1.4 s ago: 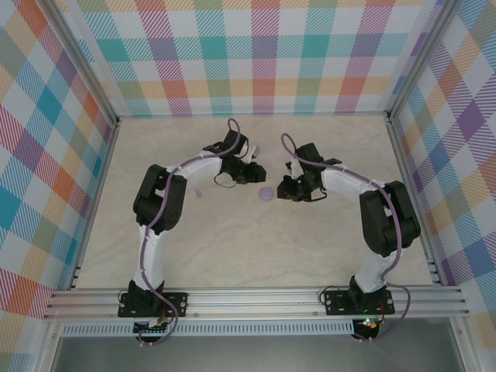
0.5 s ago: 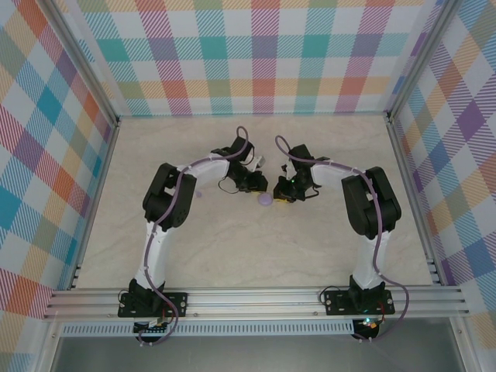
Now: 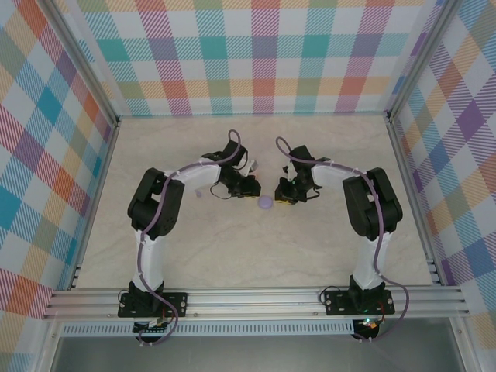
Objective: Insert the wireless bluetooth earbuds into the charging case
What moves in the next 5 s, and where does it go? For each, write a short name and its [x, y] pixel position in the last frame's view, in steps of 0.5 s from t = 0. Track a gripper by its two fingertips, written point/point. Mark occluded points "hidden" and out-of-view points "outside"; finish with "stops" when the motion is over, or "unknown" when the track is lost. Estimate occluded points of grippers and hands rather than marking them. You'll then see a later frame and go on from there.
purple charging case: [265, 202] [264, 204] [263, 206] [262, 208] [261, 208] [261, 208] [260, 208] [259, 208] [257, 195] [253, 170] [261, 177]
robot's left gripper: [256, 196]/[259, 196] [262, 190]/[266, 190] [252, 204]/[256, 204] [248, 198]/[254, 197] [248, 198]/[255, 196] [249, 204]/[256, 202] [254, 208]/[261, 206] [258, 209]/[262, 207] [255, 199]/[258, 199] [252, 173]/[254, 174] [260, 179]/[261, 181]
robot's right gripper: [276, 200]/[279, 201] [272, 206]/[275, 206] [269, 198]/[272, 199] [272, 197]/[278, 199] [268, 205]/[274, 208] [266, 208]/[269, 210] [265, 208]/[267, 209] [265, 208]/[268, 209] [270, 191]/[277, 194] [275, 177]/[279, 176] [268, 184]/[271, 178]

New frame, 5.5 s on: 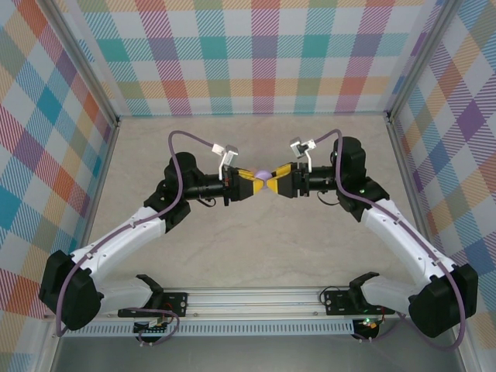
purple charging case: [263, 179] [262, 179] [261, 181] [261, 182] [261, 181] [261, 181] [261, 181] [261, 185] [261, 189] stops
robot's left gripper: [262, 181]/[263, 184] [261, 180]/[263, 185] [262, 181]/[263, 187] [262, 183]/[263, 189] [263, 184]/[264, 189] [263, 183]/[264, 189] [263, 186]/[264, 189] [261, 186]/[262, 191] [263, 189]/[264, 195] stops
robot's right gripper: [267, 184]/[269, 178] [267, 182]/[267, 179] [266, 184]/[266, 181] [265, 186]/[266, 183] [266, 183]/[267, 180] [266, 184]/[267, 181] [266, 185]/[267, 182] [268, 189]/[273, 179] [266, 190]/[272, 181] [271, 183]/[281, 174] [273, 186]/[283, 176]

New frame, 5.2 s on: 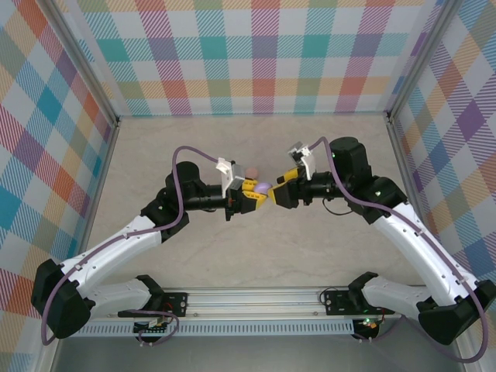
purple charging case: [263, 191] [263, 191] [263, 191] [264, 191] [259, 193] [255, 191] stops
robot's left gripper: [265, 192]/[266, 197] [265, 193]/[266, 198] [264, 195]/[265, 200] [265, 197]/[266, 202] [261, 198]/[262, 204] [257, 196]/[258, 202] stops
robot's right gripper: [269, 192]/[277, 182] [268, 192]/[277, 181] [270, 185]/[281, 176] [275, 176]/[289, 169] [293, 170]/[311, 170] [291, 176]/[293, 176] [287, 182]/[289, 182] [288, 186]/[290, 186] [290, 194]/[292, 194] [284, 198]/[288, 199] [282, 193]/[291, 194]

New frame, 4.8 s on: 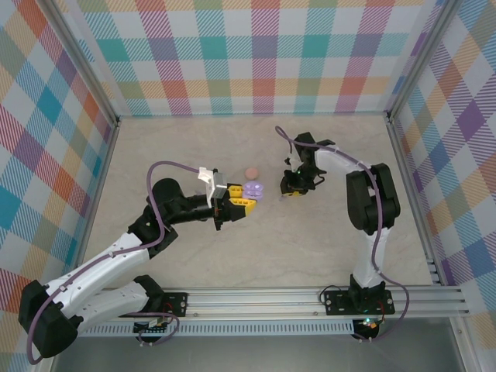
robot's left gripper: [254, 196]/[255, 202] [254, 196]/[255, 202] [254, 196]/[255, 202] [254, 196]/[255, 202] [254, 196]/[255, 202] [254, 196]/[255, 202] [253, 196]/[254, 202] [253, 196]/[254, 202] [251, 194]/[253, 199] [244, 191]/[248, 195] [247, 195]/[250, 198]
robot's right gripper: [283, 194]/[289, 195] [279, 195]/[289, 196] [279, 196]/[288, 199] [280, 197]/[288, 198] [280, 197]/[288, 198] [281, 197]/[288, 197] [281, 196]/[289, 197] [283, 196]/[287, 196] [283, 195]/[285, 195] [279, 187]/[282, 187] [275, 182]/[278, 181]

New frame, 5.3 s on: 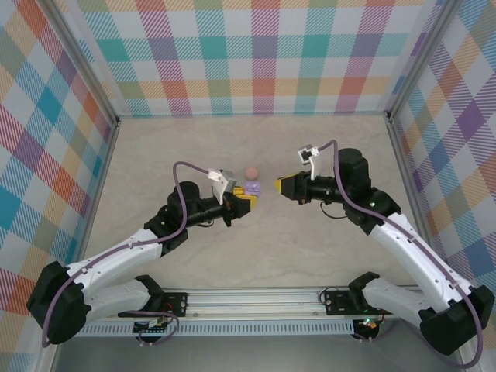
purple charging case: [252, 189] [257, 192] [258, 189] [260, 191] [260, 190] [260, 188] [259, 187] [258, 186] [254, 186] [245, 185] [236, 184]
purple earbud: [276, 188] [268, 191] [262, 189] [263, 189] [262, 188] [263, 187] [263, 186] [263, 185] [259, 184] [250, 183] [242, 182]
robot's left gripper: [253, 195]/[256, 198] [259, 198]/[260, 202] [261, 196]/[263, 200] [261, 197]/[263, 202] [263, 195]/[265, 199] [263, 193]/[265, 197] [263, 193]/[265, 196] [262, 192]/[264, 196] [260, 193]/[262, 197] [252, 191]/[254, 196] [236, 187]/[238, 192]
robot's right gripper: [275, 183]/[278, 182] [268, 190]/[270, 188] [264, 187]/[267, 185] [265, 182]/[269, 180] [263, 184]/[267, 182] [264, 182]/[268, 180] [259, 186]/[264, 183] [260, 188]/[269, 182] [273, 182]/[285, 178] [274, 182]/[288, 180] [238, 181]/[249, 180]

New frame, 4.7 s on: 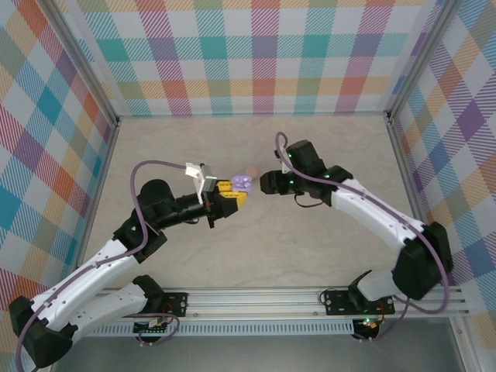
purple charging case: [241, 184] [233, 184] [228, 183] [228, 184] [228, 184] [227, 184] [226, 184] [227, 184] stops
purple earbud: [246, 182] [239, 181] [233, 181] [233, 182] [233, 182] [232, 182] [232, 181] [233, 182] stops
robot's left gripper: [244, 190]/[246, 195] [234, 187]/[237, 192] [230, 189]/[233, 194] [230, 190]/[233, 195] [230, 190]/[233, 195] [229, 190]/[231, 195] [229, 190]/[231, 195] [230, 190]/[232, 194] stops
robot's right gripper: [262, 184]/[275, 182] [221, 182]/[232, 181] [199, 193]/[209, 191] [197, 193]/[205, 192] [192, 194]/[201, 192] [194, 194]/[201, 192] [201, 193]/[205, 192] [238, 203]/[242, 201] [260, 218]/[265, 215] [255, 214]/[261, 211] [261, 225]/[264, 223]

